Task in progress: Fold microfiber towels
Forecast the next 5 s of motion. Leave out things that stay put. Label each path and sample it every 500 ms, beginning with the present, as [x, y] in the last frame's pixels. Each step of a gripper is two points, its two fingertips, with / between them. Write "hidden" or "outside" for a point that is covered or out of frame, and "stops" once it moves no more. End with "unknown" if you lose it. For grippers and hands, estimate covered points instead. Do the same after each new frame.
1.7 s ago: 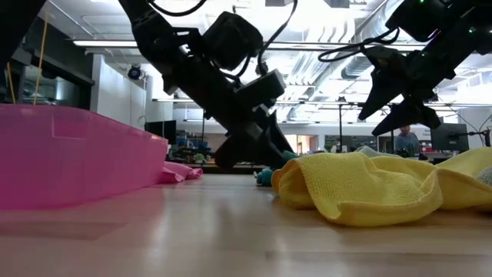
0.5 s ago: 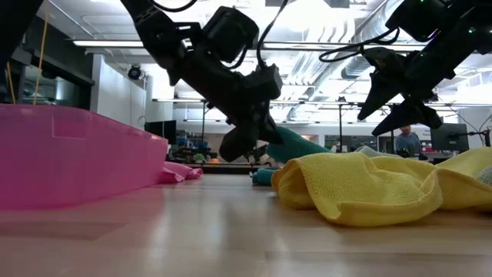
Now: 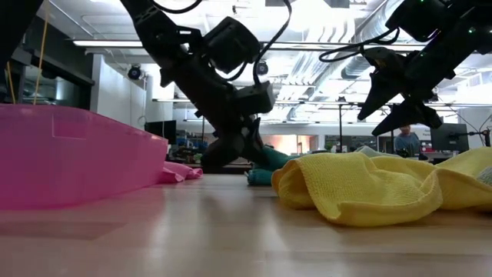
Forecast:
teal microfiber towel: [284, 166] [280, 169] [276, 172] [275, 172] [272, 173] [269, 174] [268, 174] [268, 175] [267, 175] [275, 141] [205, 91]
robot's left gripper: [268, 163]/[268, 163] [269, 162]/[267, 168] [274, 168]/[269, 177] [281, 127]/[277, 132] [287, 142]/[288, 144] [289, 162]/[290, 164] [275, 110]/[280, 106] [274, 159]/[286, 149] [271, 187]/[280, 183] [277, 161]/[277, 161] [219, 58]/[219, 57]

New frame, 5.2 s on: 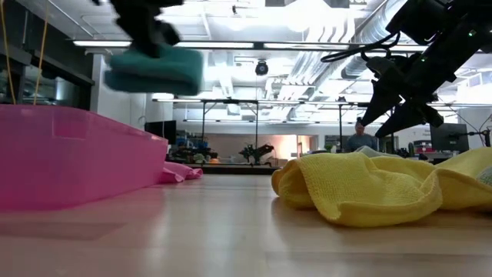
teal microfiber towel: [155, 72] [103, 118] [103, 148] [101, 162] stops
robot's left gripper: [155, 62]/[155, 62] [92, 119]/[92, 119] [103, 146]/[103, 146] [104, 159]/[100, 158] [131, 117]/[114, 113] [214, 20]/[213, 3] [219, 36]/[221, 18] [218, 39]/[221, 22] [218, 39]/[221, 22] [218, 42]/[220, 25] [217, 45]/[220, 28]
robot's right gripper: [363, 125]/[376, 135] [363, 125]/[376, 136] [363, 127]/[377, 138] [363, 127]/[377, 138] [363, 127]/[377, 138] [357, 121]/[370, 132] [326, 68]/[331, 84] [326, 66]/[330, 81] [363, 80]/[361, 94] [423, 133]/[408, 140] [427, 175]/[409, 172]

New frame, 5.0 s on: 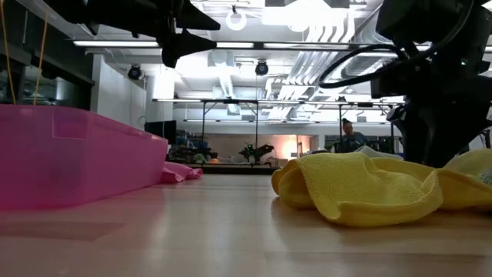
yellow microfiber towel: [386, 186] [386, 185] [357, 167] [303, 140] [307, 152] [307, 152] [307, 152] [307, 152] [304, 150] [286, 126] [282, 134]
robot's left gripper: [217, 45]/[220, 28] [217, 45]/[220, 28] [217, 44]/[220, 29] [218, 46]/[221, 31] [230, 105]/[235, 99] [237, 150]/[239, 159] [235, 166]/[234, 171] [232, 160]/[232, 167] [226, 152]/[226, 153] [230, 53]/[230, 53] [221, 11]/[221, 11]
robot's right gripper: [427, 175]/[410, 173] [410, 160]/[407, 159] [318, 93]/[318, 93] [299, 42]/[299, 42] [316, 82]/[316, 82] [310, 78]/[310, 78] [309, 78]/[309, 78] [308, 78]/[308, 78] [312, 77]/[312, 77] [322, 48]/[322, 48] [322, 18]/[322, 18]

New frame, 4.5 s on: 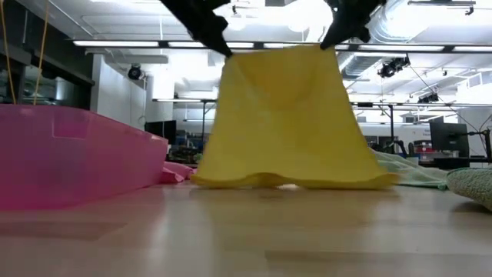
yellow microfiber towel: [287, 125] [282, 134] [277, 142] [277, 145] [291, 135] [291, 155] [286, 160] [284, 165] [281, 166] [285, 168] [295, 175]
robot's left gripper: [231, 56]/[231, 56] [221, 12]/[221, 12] [211, 68]/[211, 68] [162, 124]/[162, 124] [179, 83]/[179, 83] [203, 116]/[203, 116] [200, 140]/[200, 140] [197, 138]/[197, 138] stops
robot's right gripper: [323, 49]/[323, 49] [321, 20]/[321, 20] [332, 72]/[332, 72] [381, 122]/[381, 122] [389, 96]/[389, 96] [359, 128]/[359, 128] [352, 133]/[352, 133] [346, 148]/[346, 148] [344, 148]/[344, 148] [347, 148]/[347, 148] [343, 148]/[349, 148]

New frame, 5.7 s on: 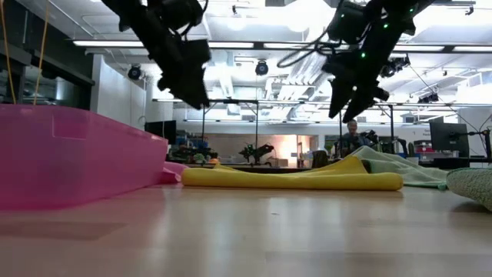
robot's left gripper: [201, 109]/[209, 106] [217, 149]/[221, 149] [218, 139]/[227, 134] [212, 163]/[222, 159] [212, 162]/[220, 160] [214, 170]/[219, 169] [221, 153]/[221, 153] [223, 149]/[223, 149] stops
robot's right gripper: [331, 118]/[343, 122] [345, 143]/[355, 154] [337, 137]/[347, 148] [336, 137]/[347, 148] [335, 137]/[346, 147] [334, 137]/[345, 147] [333, 124]/[344, 134] [350, 145]/[364, 150] [354, 156]/[360, 156] [353, 159]/[356, 155] [351, 157]/[351, 157]

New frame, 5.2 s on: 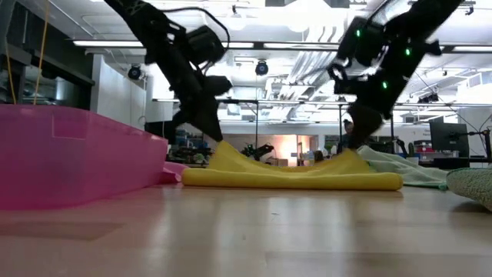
yellow microfiber towel: [290, 172] [284, 163] [287, 146] [292, 138] [296, 146] [296, 154] [291, 162] [285, 166] [281, 167] [277, 167] [278, 176]
robot's left gripper: [220, 140]/[220, 140] [204, 124]/[204, 124] [192, 79]/[192, 79] [179, 64]/[179, 64] [172, 56]/[172, 56] [198, 90]/[198, 90] [198, 128]/[198, 128] [196, 135]/[196, 135] [198, 134]/[198, 134] [198, 133]/[199, 133] [199, 127]/[205, 129]
robot's right gripper: [349, 146]/[349, 146] [349, 129]/[349, 129] [384, 96]/[384, 96] [413, 80]/[413, 80] [440, 68]/[440, 68] [374, 113]/[374, 113] [368, 133]/[368, 133] [363, 149]/[363, 149] [358, 148]/[358, 148] [355, 146]/[355, 147] [348, 142]/[360, 142]

